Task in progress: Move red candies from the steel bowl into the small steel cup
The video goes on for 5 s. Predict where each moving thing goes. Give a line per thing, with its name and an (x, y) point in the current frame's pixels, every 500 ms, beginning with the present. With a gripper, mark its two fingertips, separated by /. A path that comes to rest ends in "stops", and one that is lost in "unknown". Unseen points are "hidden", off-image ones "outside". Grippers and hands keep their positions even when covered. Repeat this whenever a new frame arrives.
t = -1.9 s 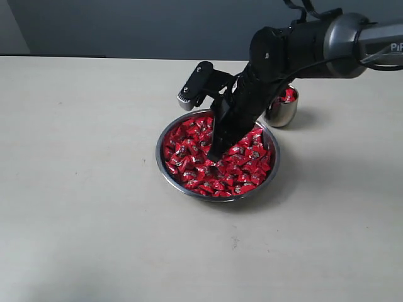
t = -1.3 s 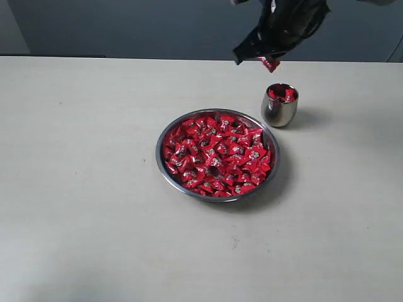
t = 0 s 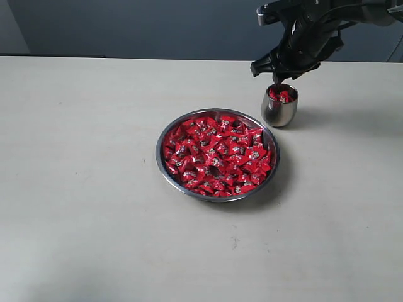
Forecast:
red wrapped candy: (186, 163) (186, 163) (186, 163) (186, 163) (186, 163) (186, 163) (187, 163) (184, 160) (185, 156) (204, 143) (248, 114)
robot's right gripper: (273, 84)/(291, 78) (188, 111)/(206, 107) (181, 158)/(198, 153) (173, 158)/(191, 155) (171, 160)/(189, 157) (170, 159)/(188, 157) (170, 167)/(188, 165) (178, 165)/(178, 165) (176, 156)/(176, 156) (202, 143)/(202, 143) (235, 117)/(235, 117)

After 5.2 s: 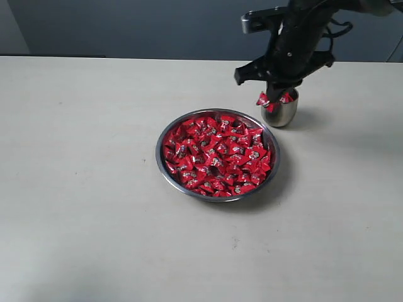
red wrapped candy: (265, 102) (286, 77) (288, 81) (280, 92) (279, 93) (282, 90) (283, 89) (283, 89) hidden hidden hidden
robot's right gripper: (268, 101)/(268, 101) (290, 76)/(290, 76) (290, 81)/(290, 81) (286, 92)/(286, 92) (278, 93)/(288, 90) (274, 90)/(290, 86) (276, 82)/(292, 78) (241, 79)/(258, 78) (233, 124)/(250, 120) (232, 120)/(249, 116) (229, 136)/(244, 131)

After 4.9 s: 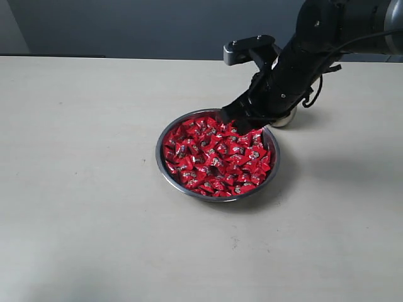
red wrapped candy: (232, 170) (232, 170) (232, 170) (232, 171) (231, 174) (230, 163) (237, 135) (252, 114) (263, 104) (274, 94) (279, 90)
robot's right gripper: (233, 132)/(249, 126) (214, 130)/(230, 126) (222, 171)/(234, 160) (218, 173)/(228, 160) (226, 177)/(232, 168) (229, 167)/(229, 167) (241, 137)/(241, 137) (266, 97)/(266, 97) (282, 62)/(282, 62) (274, 89)/(274, 89) (279, 94)/(279, 94)

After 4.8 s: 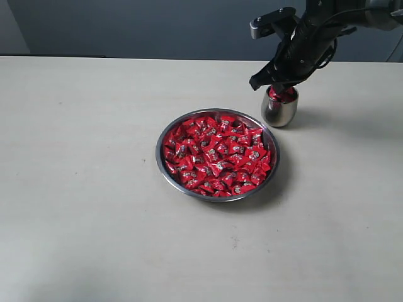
robot's right gripper: (275, 93)/(275, 93) (289, 92)/(289, 92) (287, 92)/(287, 92) (280, 93)/(292, 89) (287, 62)/(300, 57) (313, 36)/(313, 36) (333, 11)/(334, 11) outside outside outside outside

